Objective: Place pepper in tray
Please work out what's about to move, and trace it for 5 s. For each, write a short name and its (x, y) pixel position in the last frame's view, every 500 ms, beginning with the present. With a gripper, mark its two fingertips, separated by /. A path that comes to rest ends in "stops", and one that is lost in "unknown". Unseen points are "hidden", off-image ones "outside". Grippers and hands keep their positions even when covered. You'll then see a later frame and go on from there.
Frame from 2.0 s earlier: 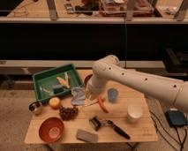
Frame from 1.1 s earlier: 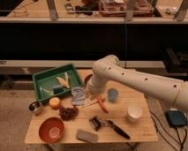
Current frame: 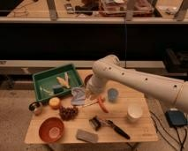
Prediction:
robot's right gripper: (93, 99)/(85, 95) (93, 99)/(85, 95) (102, 95)/(93, 94) (104, 93)/(95, 93) (104, 97)/(95, 98) (105, 98)/(90, 101) (105, 98)/(90, 101) (104, 97)/(89, 101) (109, 100)/(94, 104) (109, 103)/(94, 106) (108, 104)/(93, 107)

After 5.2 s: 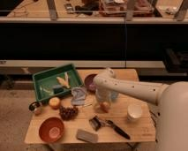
red-orange chili pepper: (102, 105) (102, 105) (102, 105) (101, 105) (99, 100) (97, 95) (92, 87) (82, 78) (72, 69) (62, 63) (59, 70)
robot's right gripper: (108, 104)/(93, 108) (107, 104)/(94, 108) (102, 106)/(98, 107) (100, 106)/(99, 107) (100, 104)/(98, 104) (98, 97)/(97, 97) (95, 89)/(94, 89) (88, 71)/(87, 71) (75, 62)/(74, 62) (64, 68)/(63, 68) (60, 74)/(58, 74)

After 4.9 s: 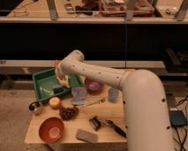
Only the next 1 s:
red-orange chili pepper: (58, 70) (65, 70) (73, 69)
robot's right gripper: (59, 74)/(58, 74) (70, 72)/(60, 75) (79, 71)/(65, 74)

